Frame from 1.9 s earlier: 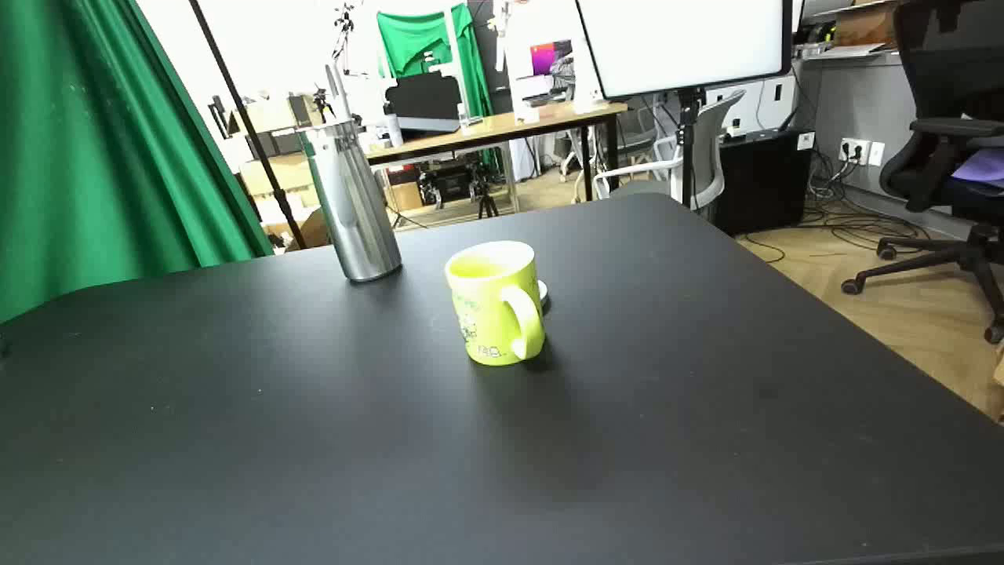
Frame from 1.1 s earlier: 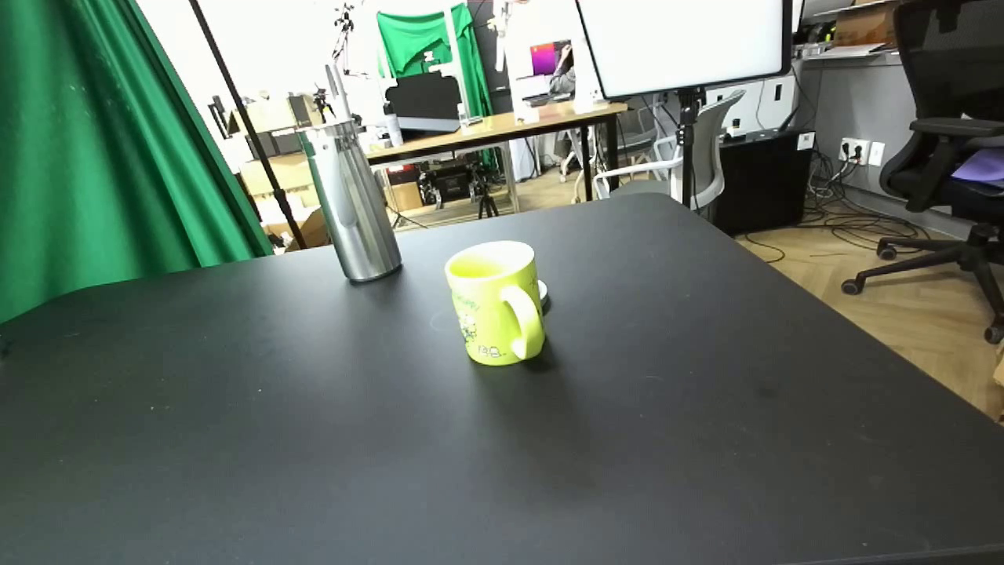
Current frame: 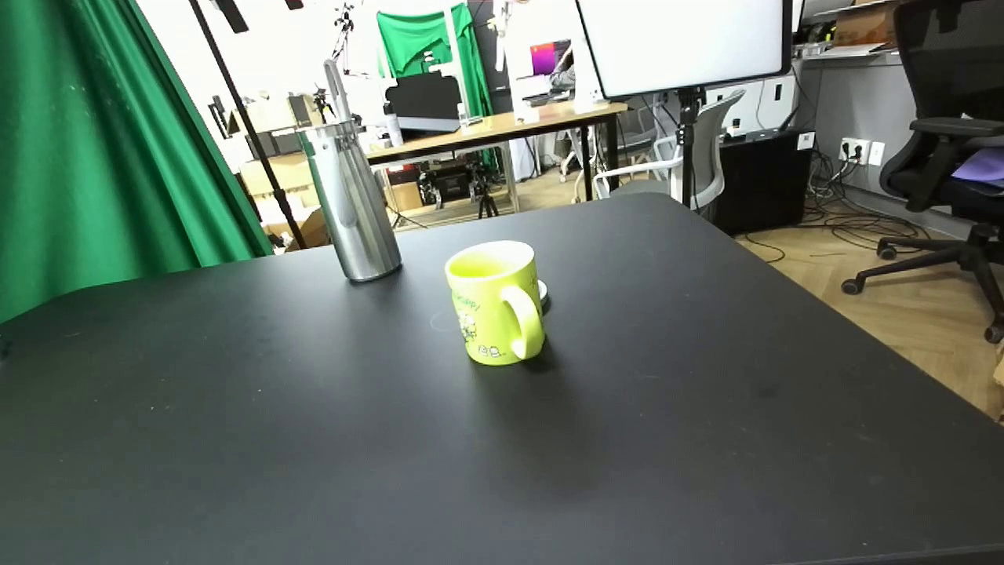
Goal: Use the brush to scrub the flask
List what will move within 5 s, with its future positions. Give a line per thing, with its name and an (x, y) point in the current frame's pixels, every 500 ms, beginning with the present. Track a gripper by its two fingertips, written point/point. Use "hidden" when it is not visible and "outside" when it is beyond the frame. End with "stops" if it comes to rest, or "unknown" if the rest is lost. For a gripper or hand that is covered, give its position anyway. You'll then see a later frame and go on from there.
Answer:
black robot gripper: (242, 31)/(296, 8) (267, 35)/(306, 14) (280, 37)/(311, 18) (287, 50)/(304, 37) (291, 60)/(300, 53) (293, 64)/(304, 63) (299, 69)/(320, 67) (300, 73)/(325, 68) (312, 79)/(340, 73) (328, 90)/(355, 83) (335, 104)/(350, 101)

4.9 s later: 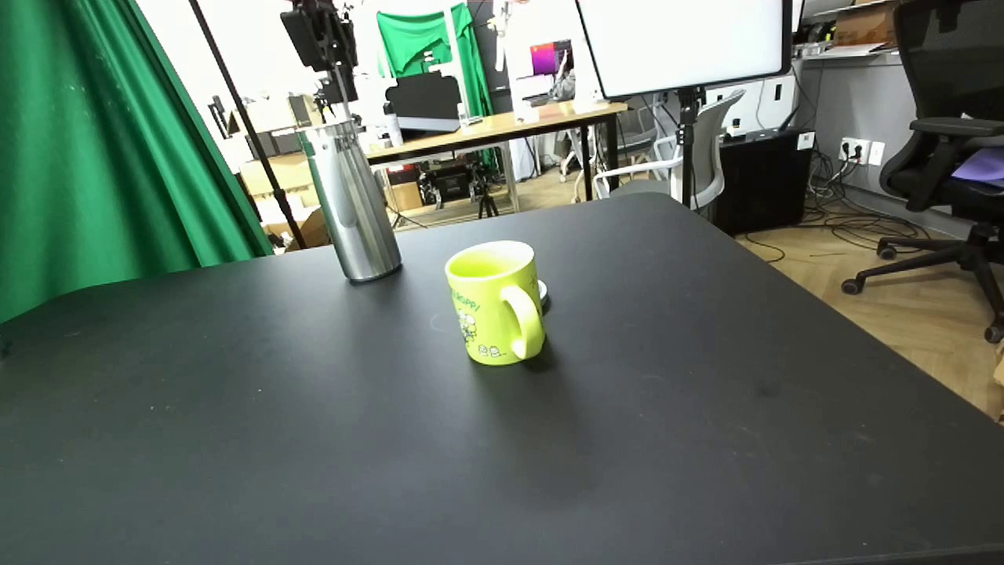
white and grey bottle brush: (353, 160) (352, 160) (340, 123) (337, 116) (348, 151) (334, 120) (321, 105) (332, 134) (329, 130) (335, 141) (336, 143)
black robot gripper: (334, 104)/(351, 100) (337, 104)/(346, 102) (324, 67)/(331, 65) (319, 60)/(327, 58) (328, 96)/(336, 95) (312, 64)/(320, 62) (300, 48)/(307, 46) (311, 78)/(317, 76) (307, 73)/(315, 72) (315, 85)/(322, 83) (317, 87)/(323, 85)

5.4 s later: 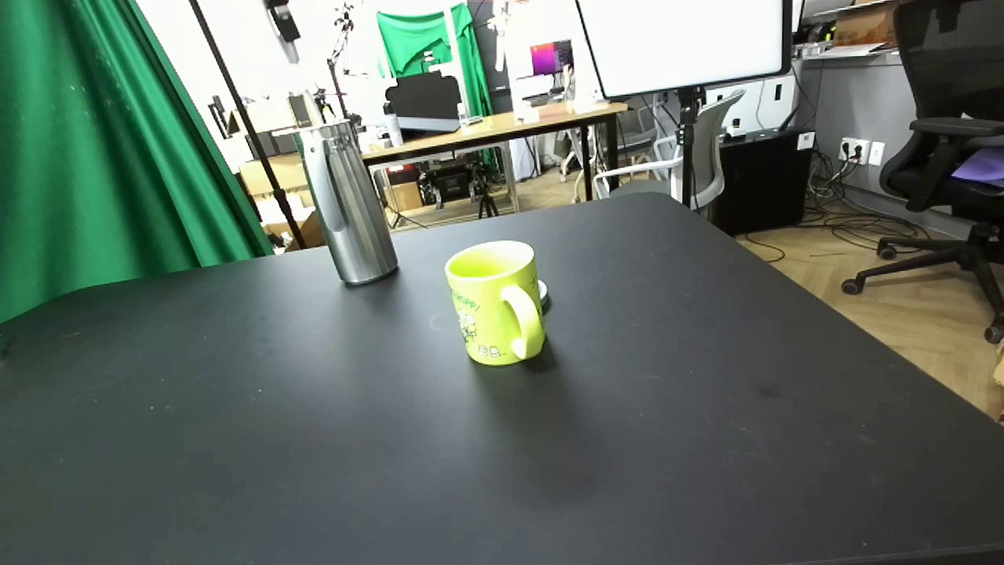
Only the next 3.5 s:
white and grey bottle brush: (311, 97) (309, 102) (313, 114) (304, 100) (297, 91) (319, 146) (315, 151) (312, 154)
black robot gripper: (289, 41)/(296, 39) (287, 44)/(295, 42) (289, 55)/(297, 53) (290, 63)/(298, 61) outside (290, 75)/(298, 73) (270, 40)/(280, 38) (257, 17)/(268, 14)

